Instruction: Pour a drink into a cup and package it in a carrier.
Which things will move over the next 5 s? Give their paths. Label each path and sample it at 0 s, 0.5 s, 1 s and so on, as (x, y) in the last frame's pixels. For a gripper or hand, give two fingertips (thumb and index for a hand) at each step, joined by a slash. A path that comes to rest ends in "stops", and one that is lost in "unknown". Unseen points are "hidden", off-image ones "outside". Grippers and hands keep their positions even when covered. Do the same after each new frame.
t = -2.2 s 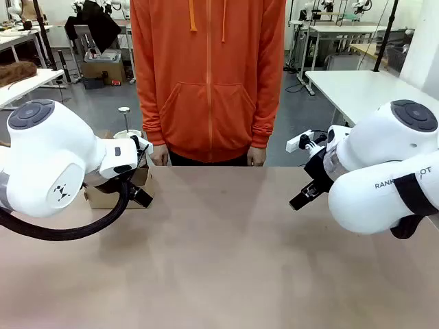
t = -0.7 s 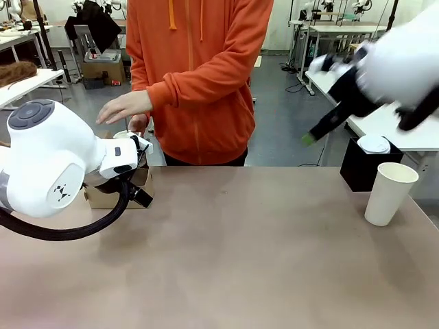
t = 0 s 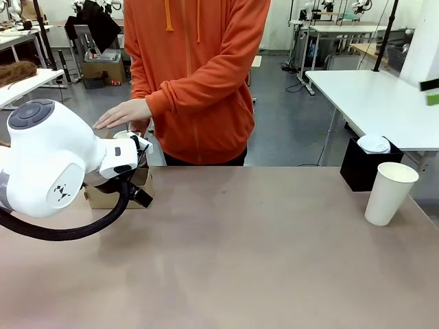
glass French press: (132, 154) (132, 154) (132, 154) (132, 154) (132, 154) (140, 147) (151, 120) (148, 96) (139, 91) (134, 94) (141, 91)
white paper cup: (389, 194) (389, 194) (389, 194) (389, 194) (389, 194) (389, 194) (388, 193) (386, 192) (384, 191) (383, 190) (361, 179)
hand on the left: (143, 134)/(136, 140) (143, 138)/(137, 145) (143, 139)/(137, 146) (143, 140)/(137, 147) (144, 140)/(138, 147) (150, 131)/(144, 137) (157, 101)/(152, 108) (148, 74)/(143, 81) (137, 67)/(131, 75) (134, 69)/(128, 77) (140, 66)/(135, 75)
hand on the right: (110, 123)/(93, 127) (117, 129)/(102, 130) (120, 131)/(105, 131) (122, 133)/(108, 132) (123, 134)/(108, 134) (128, 126)/(116, 127) (139, 96)/(127, 98) (136, 66)/(123, 69) (126, 59)/(113, 62) (122, 61)/(108, 64) (130, 58)/(117, 60)
robot's right gripper: (420, 88)/(426, 99) outside outside outside (422, 181)/(426, 200) (407, 184)/(408, 201) (392, 184)/(391, 199) (381, 184)/(379, 197) (374, 183)/(373, 195) (373, 184)/(372, 195) (367, 173)/(364, 184)

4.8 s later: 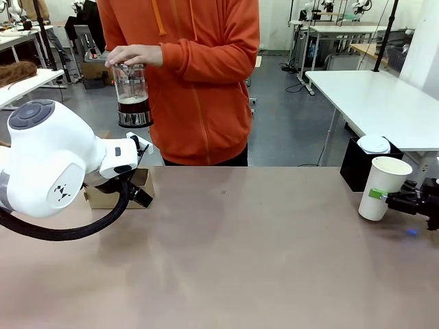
glass French press: (132, 95) (154, 86) (176, 84) (198, 87) (218, 95) (239, 106) (243, 113) (243, 116) stops
white paper cup: (383, 188) (329, 164) (291, 152) (274, 150) (270, 150) stops
hand on the left: (132, 69)/(127, 77) (151, 62)/(147, 71) (169, 61)/(166, 70) (187, 65)/(186, 74) (207, 71)/(205, 81) (233, 81)/(228, 91) (245, 87)/(241, 96) (251, 89)/(248, 99) (256, 87)/(252, 99) (261, 88)/(257, 99) (249, 89)/(246, 101)
hand on the right: (120, 62)/(106, 65) (146, 52)/(133, 53) (172, 50)/(159, 49) (201, 54)/(188, 50) (223, 61)/(212, 57) (239, 69)/(245, 73) (249, 82)/(263, 92) (255, 91)/(273, 104) (257, 92)/(275, 106) (260, 94)/(277, 109) (249, 90)/(263, 101)
robot's right gripper: (372, 182)/(371, 193) (334, 157)/(329, 166) (276, 141)/(267, 148) (266, 144)/(257, 152) stops

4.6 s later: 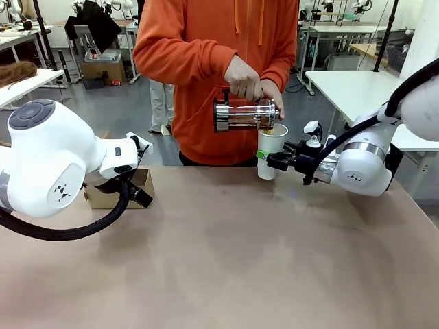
glass French press: (246, 115) (241, 116) (237, 117) (212, 124) (158, 140) (115, 152) stops
white plastic lid: hidden hidden hidden hidden hidden hidden hidden hidden hidden (364, 86) (310, 111)
hand on the left: (261, 88)/(258, 99) (246, 89)/(243, 101) (230, 90)/(227, 103) (205, 98)/(201, 111) (165, 116)/(159, 125) (133, 131)/(126, 137) (140, 140)/(133, 146) (159, 161)/(155, 168) (180, 151)/(182, 162) (217, 141)/(217, 155) (248, 139)/(249, 162)
hand on the right: (261, 94)/(277, 110) (246, 89)/(260, 99) (232, 84)/(243, 89) (204, 89)/(209, 91) (157, 109)/(152, 111) (133, 125)/(123, 130) (207, 127)/(210, 138) (291, 125)/(301, 132) (364, 135)/(377, 145) (356, 105)/(378, 111) (300, 105)/(311, 113)

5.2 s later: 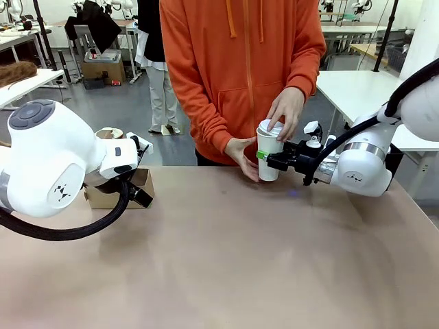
glass French press: (115, 152) (115, 152) (115, 152) (115, 152) (115, 152) (115, 152) (115, 152) (150, 148) (222, 130) hidden hidden
white paper cup: (270, 153) (270, 154) (270, 154) (270, 155) (270, 156) (270, 156) (268, 149) (268, 112) (280, 89) stops
white plastic lid: (273, 127) (272, 131) (272, 132) (272, 133) (272, 134) (272, 134) (270, 127) (272, 82) (283, 53) (286, 50) (287, 51)
hand on the left: (257, 138)/(259, 167) (259, 138)/(259, 164) (252, 138)/(254, 163) (246, 137)/(248, 163) (192, 151)/(192, 165) (139, 148)/(133, 153) (124, 133)/(114, 136) (151, 119)/(143, 126) (213, 109)/(209, 118) outside outside
hand on the right: (268, 119)/(268, 130) (257, 123)/(261, 138) (267, 121)/(275, 132) (276, 118)/(289, 127) (264, 139)/(273, 146) (254, 158)/(259, 164) (259, 151)/(263, 159) (257, 146)/(258, 153) (260, 133)/(259, 139) outside outside
robot's right gripper: (267, 145)/(257, 153) (267, 145)/(257, 153) (267, 146)/(258, 154) (267, 146)/(258, 154) (267, 146)/(258, 154) (267, 146)/(258, 154) (266, 144)/(257, 152) (263, 103)/(252, 110) (275, 74)/(265, 81) stops

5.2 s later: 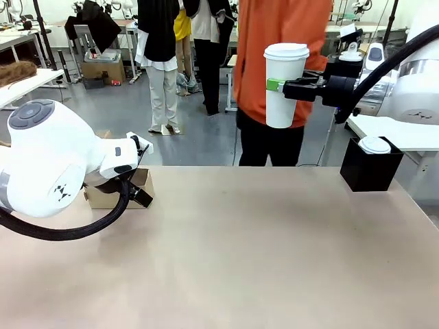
cardboard cup carrier: (119, 183) (119, 183) (119, 183) (119, 183) (119, 183) (119, 183) (119, 183) (118, 180) (123, 175) (157, 171) (197, 204)
white lidded paper cup: hidden (97, 173) (97, 173) (97, 173) (97, 173) (97, 173) (97, 172) (95, 169) (100, 163) (132, 157) (175, 187)
hand on the left: outside outside outside outside outside outside outside outside (243, 96)/(240, 101) (219, 97)/(217, 103) outside
robot's left gripper: (149, 205)/(126, 190) (142, 182)/(117, 167) (130, 138)/(99, 130) (123, 132)/(91, 129) (116, 141)/(97, 139) (115, 142)/(98, 142) (109, 144)/(109, 144) (109, 144)/(109, 144) (111, 132)/(110, 132) (150, 118)/(150, 118) (201, 157)/(200, 157)

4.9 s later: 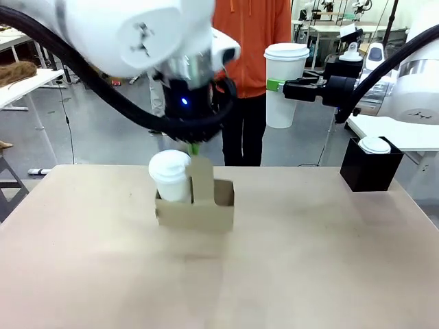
white paper cup: (283, 87) (283, 87) (283, 87) (283, 87) (283, 88) (277, 110) (269, 137) (266, 152) (262, 156) (248, 174) (241, 185)
white plastic lid: (287, 51) (287, 51) (287, 51) (287, 51) (287, 51) (280, 76) (271, 107) (268, 124) (264, 128) (250, 145) (242, 155)
cardboard cup carrier: (195, 202) (204, 214) (212, 227) stops
white lidded paper cup: (173, 184) (182, 199) (192, 214) stops
hand on the left: outside outside outside outside outside outside (191, 138)/(188, 143) (197, 145)/(194, 151) (195, 159)/(191, 166) (186, 165)/(182, 171) (190, 166)/(186, 173)
hand on the right: outside outside outside outside (252, 122)/(254, 127) (260, 124)/(262, 130) (270, 126)/(272, 134) (276, 134)/(279, 143) (271, 139)/(273, 147) (270, 148)/(273, 156) (272, 149)/(275, 157)
robot's left gripper: (193, 147)/(192, 147) (218, 180)/(217, 179) (219, 186)/(218, 186) (219, 188)/(218, 188) (233, 187)/(204, 184) (238, 167)/(198, 164) (197, 139)/(160, 131) (135, 158)/(113, 142) (136, 159)/(114, 144) (111, 167)/(94, 149) (102, 175)/(89, 157)
robot's right gripper: (277, 76)/(267, 83) (277, 76)/(267, 83) (277, 76)/(267, 83) (277, 76)/(267, 83) (277, 76)/(267, 83) (270, 88)/(266, 94) (257, 125)/(261, 136) (251, 145)/(258, 159) (250, 144)/(257, 159) (230, 164)/(241, 179) (224, 174)/(236, 190)

